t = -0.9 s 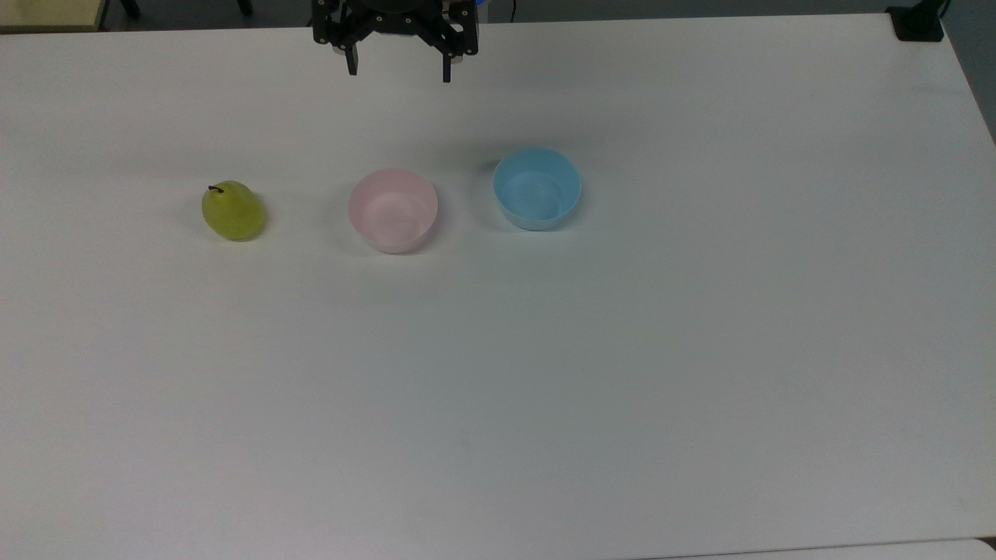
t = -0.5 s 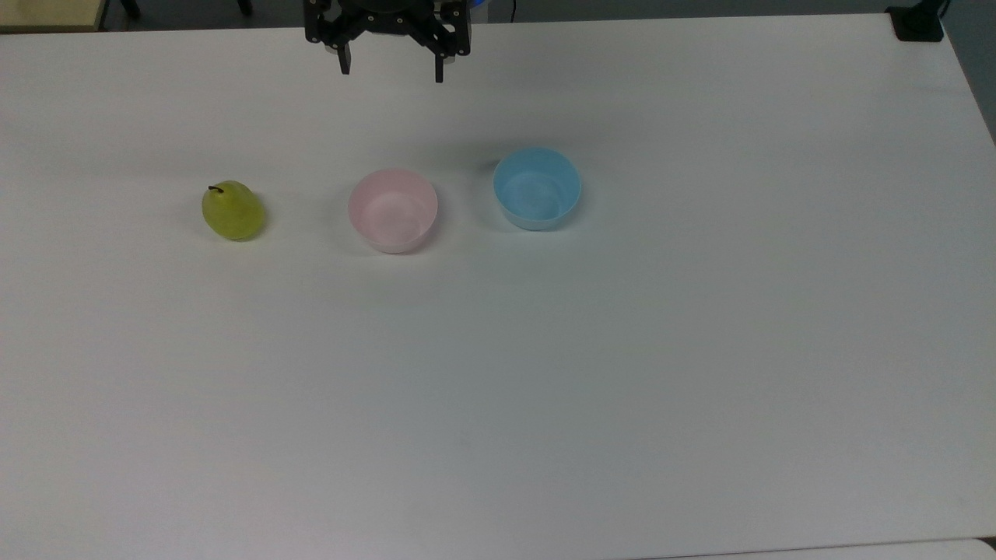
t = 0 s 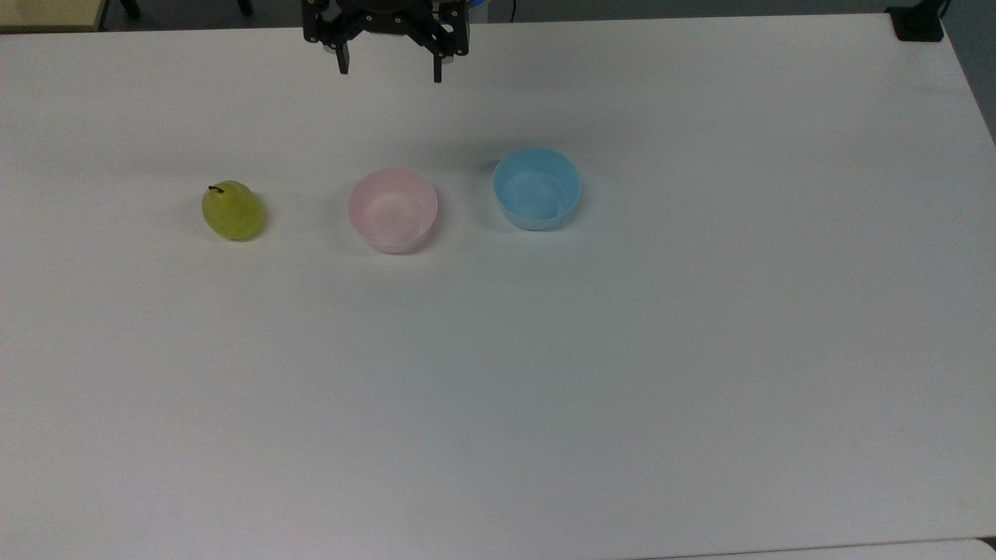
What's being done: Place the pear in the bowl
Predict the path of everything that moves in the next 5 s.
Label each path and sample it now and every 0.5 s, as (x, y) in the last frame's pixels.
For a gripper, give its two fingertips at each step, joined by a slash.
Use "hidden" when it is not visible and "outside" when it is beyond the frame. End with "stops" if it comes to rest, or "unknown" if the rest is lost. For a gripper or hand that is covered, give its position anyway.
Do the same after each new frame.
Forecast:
green pear: (233, 210) (233, 210) (233, 210) (233, 210) (233, 210) (230, 211) (214, 175) (276, 154) (367, 161) (399, 199) (400, 217)
black robot gripper: (344, 73)/(437, 81) (267, 66)/(361, 77) (206, 89)/(293, 98) (182, 155)/(263, 160) (189, 198)/(259, 200) (197, 209)/(254, 211) (182, 174)/(241, 176) (244, 152)/(305, 154) (340, 159)/(397, 161) (371, 198)/(425, 200) (375, 216)/(428, 218)

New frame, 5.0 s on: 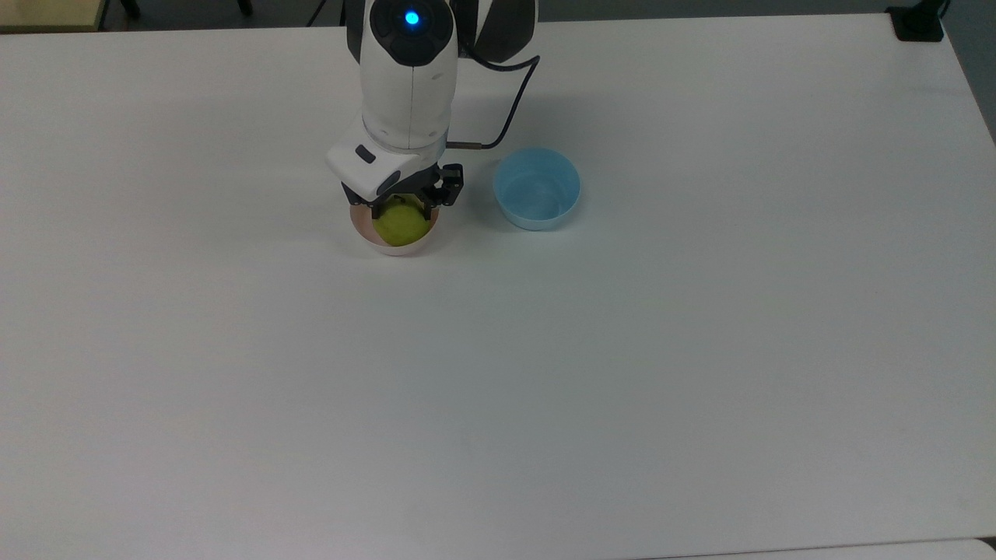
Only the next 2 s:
black robot gripper: (375, 218)/(428, 219) (360, 207)/(436, 212) (333, 150)/(420, 159) (335, 106)/(426, 117) (336, 79)/(430, 92)

